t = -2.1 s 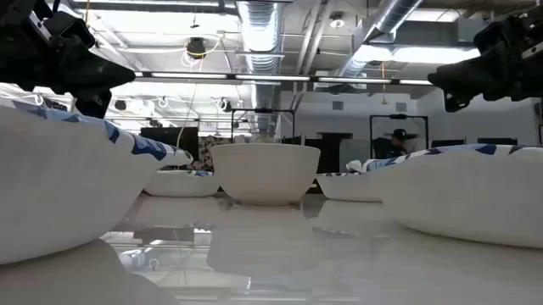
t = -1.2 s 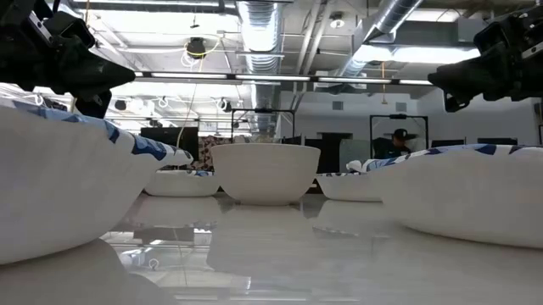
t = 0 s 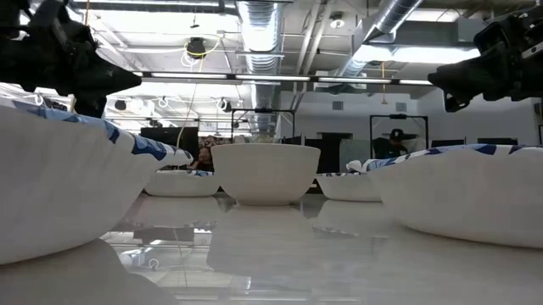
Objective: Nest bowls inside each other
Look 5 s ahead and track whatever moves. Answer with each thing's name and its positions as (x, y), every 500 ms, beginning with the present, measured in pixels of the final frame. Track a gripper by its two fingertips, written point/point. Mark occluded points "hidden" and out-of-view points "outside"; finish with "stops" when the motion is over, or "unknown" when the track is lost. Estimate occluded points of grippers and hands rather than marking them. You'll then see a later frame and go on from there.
robot's left gripper: (140, 80)/(140, 80) (143, 64)/(143, 64) outside outside outside outside outside outside outside outside outside
robot's right gripper: (428, 80)/(419, 87) (416, 88)/(410, 90) (419, 63)/(412, 70) outside outside outside outside outside/(361, 2) (347, 74)/(347, 85) (358, 154)/(356, 155) (359, 179)/(356, 174)

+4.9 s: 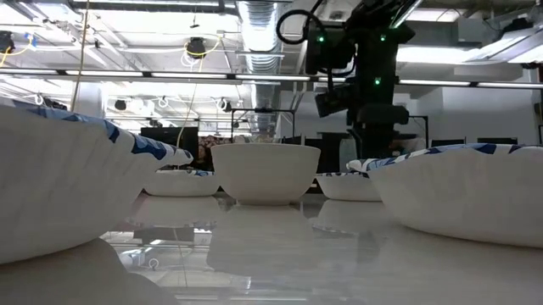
blue-patterned paper bowl: (355, 186) (356, 184) (354, 186) (354, 186) (354, 186) (354, 178) (353, 140) (382, 77) (417, 53) (442, 68) (467, 83)
robot's left gripper: outside outside outside outside outside outside outside outside (161, 2)/outside stops
robot's right gripper: (361, 180)/(357, 176) (357, 176)/(357, 176) (342, 128)/(342, 128) (357, 161)/(355, 158) (346, 173)/(344, 171) (365, 196)/(364, 191) (347, 159)/(347, 159) (410, 38)/(409, 38) (474, 69)/(473, 69) outside outside

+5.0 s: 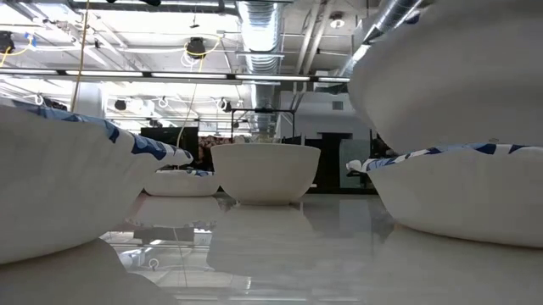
blue-patterned paper bowl: (467, 83) (464, 109) (461, 133) (454, 172) (454, 176) stops
blue-patterned paper bowl: (180, 183) (180, 183) (180, 183) (180, 183) (180, 183) (180, 183) (180, 183) (180, 183) (175, 162) (186, 128) (194, 79)
robot's left gripper: (162, 4)/outside (162, 3)/outside (162, 3)/outside outside (173, 23)/(165, 9) (174, 90)/(168, 89) (157, 141)/(150, 148) (154, 168)/(146, 178) (152, 180)/(151, 181) (167, 124)/(167, 124) (163, 87)/(163, 87)
robot's right gripper: outside outside outside outside outside outside outside outside/(535, 90) outside/(523, 87) (392, 64)/(419, 95) (363, 61)/(386, 81)

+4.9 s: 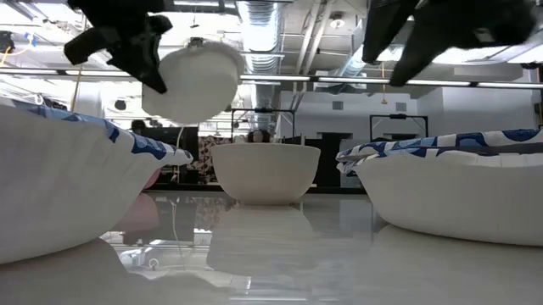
blue-patterned paper bowl: (193, 83) (201, 61) (209, 41) (219, 31) (234, 37) (277, 50) (349, 61) (418, 72) (425, 86) (438, 100) (451, 114)
robot's left gripper: (168, 89)/(168, 89) (162, 74)/(162, 74) (181, 53)/(181, 53) (186, 48)/(186, 48) (196, 37)/(194, 41) outside outside outside outside outside outside
robot's right gripper: (361, 64)/(388, 88) (328, 2)/(342, 19) outside/(276, 23) (254, 11)/(268, 35) (264, 29)/(265, 31) (298, 60)/(299, 60) (409, 35)/(409, 35) (473, 83)/(474, 83) (508, 52)/(509, 52) outside outside

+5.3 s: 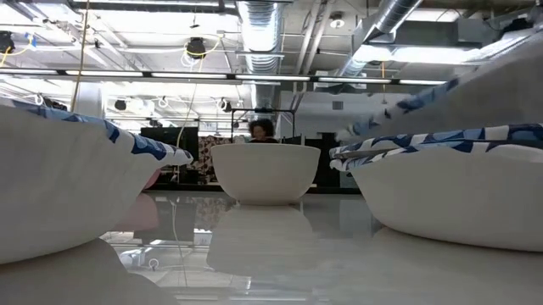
blue-patterned paper bowl: (458, 123) (450, 137) (447, 147) (449, 149) (450, 149) (453, 147) stops
robot's left gripper: outside outside outside outside outside outside (121, 2)/outside (76, 75)/(45, 43) (86, 106)/(42, 70) (102, 144)/(71, 123) (100, 155)/(66, 135)
robot's right gripper: outside outside outside outside outside outside (462, 56)/(484, 77) (455, 52)/(476, 73) stops

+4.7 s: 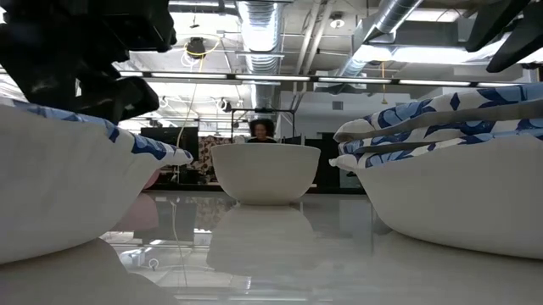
blue-patterned paper bowl: (68, 178) (68, 178) (106, 151) (145, 124) (209, 97) (279, 70) (340, 48) (366, 49) (392, 49) (424, 15) (445, 72)
robot's left gripper: (107, 145)/(76, 127) (79, 183)/(40, 166) (56, 182)/(52, 179) (154, 114)/(154, 114) (250, 31)/(250, 31) (277, 41)/(277, 41) (281, 50)/(281, 50) (283, 51)/(283, 51) (278, 54)/(289, 39) (261, 29)/outside (256, 14)/outside
robot's right gripper: (459, 53)/(480, 74) (458, 51)/(479, 72) (452, 49)/(473, 71) (438, 32)/(458, 55) outside outside (382, 34)/(398, 55) (382, 55)/(384, 58) (409, 75)/(409, 76) (485, 25)/(485, 25) outside

